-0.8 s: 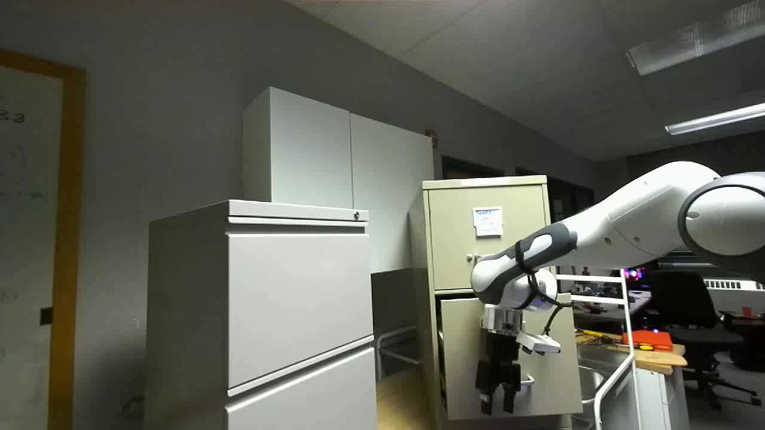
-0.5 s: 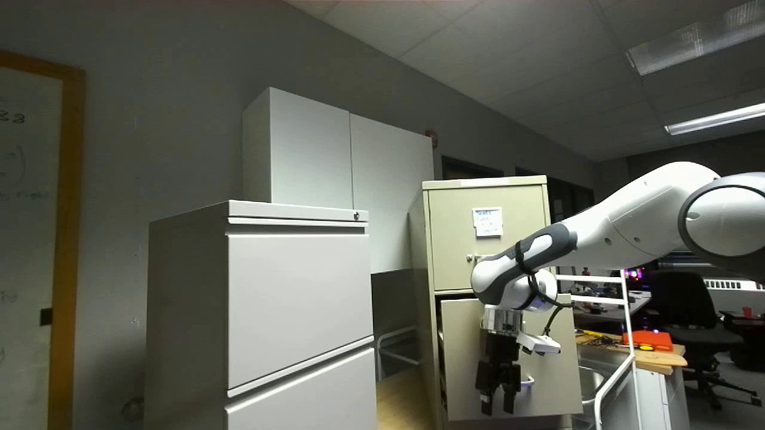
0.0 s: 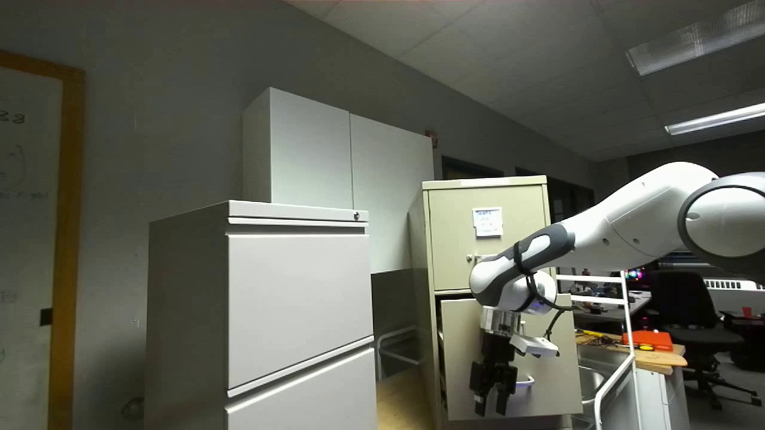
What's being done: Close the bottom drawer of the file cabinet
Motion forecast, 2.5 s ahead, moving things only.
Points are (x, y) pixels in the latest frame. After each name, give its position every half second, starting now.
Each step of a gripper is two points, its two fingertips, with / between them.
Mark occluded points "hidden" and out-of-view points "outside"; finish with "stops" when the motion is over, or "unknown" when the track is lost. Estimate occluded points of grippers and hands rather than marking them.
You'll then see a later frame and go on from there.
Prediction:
beige file cabinet drawer: (509, 356) (509, 356) (509, 356) (506, 353) (500, 347) (497, 344)
black robot gripper: (479, 414)/(501, 413) (456, 384)/(464, 391) (455, 362)/(460, 374) (454, 349)/(457, 364) (452, 341)/(453, 356) (451, 337)/(451, 352)

